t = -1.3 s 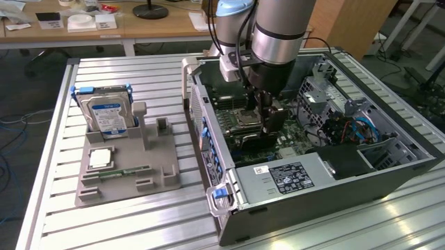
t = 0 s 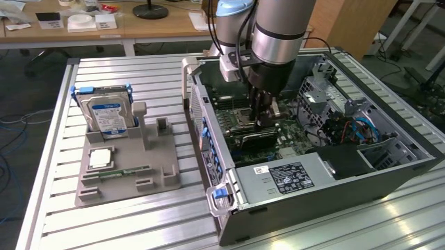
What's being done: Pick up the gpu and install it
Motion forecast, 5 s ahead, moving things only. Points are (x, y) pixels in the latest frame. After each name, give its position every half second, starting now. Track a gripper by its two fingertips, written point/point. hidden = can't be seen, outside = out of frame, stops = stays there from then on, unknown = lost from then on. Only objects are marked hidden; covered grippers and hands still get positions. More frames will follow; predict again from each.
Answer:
gripper: (253, 119)/(258, 130) (254, 123)/(256, 126) (255, 124)/(255, 124) (256, 124)/(256, 124) (257, 124)/(257, 124) (257, 125)/(257, 125) (256, 128)/(256, 128) (256, 129)/(256, 129) stops

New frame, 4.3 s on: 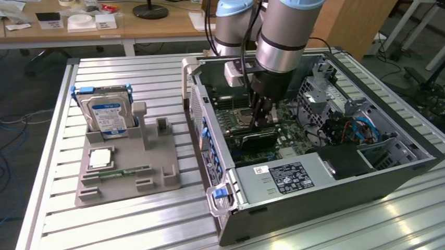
gripper: (254, 128)/(254, 129) (253, 130)/(253, 130) (253, 131)/(253, 131) (253, 132)/(253, 132) (253, 132)/(253, 133) (252, 133)/(253, 133) (252, 133)/(252, 134) (253, 130)/(253, 131) (255, 124)/(255, 125) (256, 119)/(256, 119) (257, 115)/(257, 115)

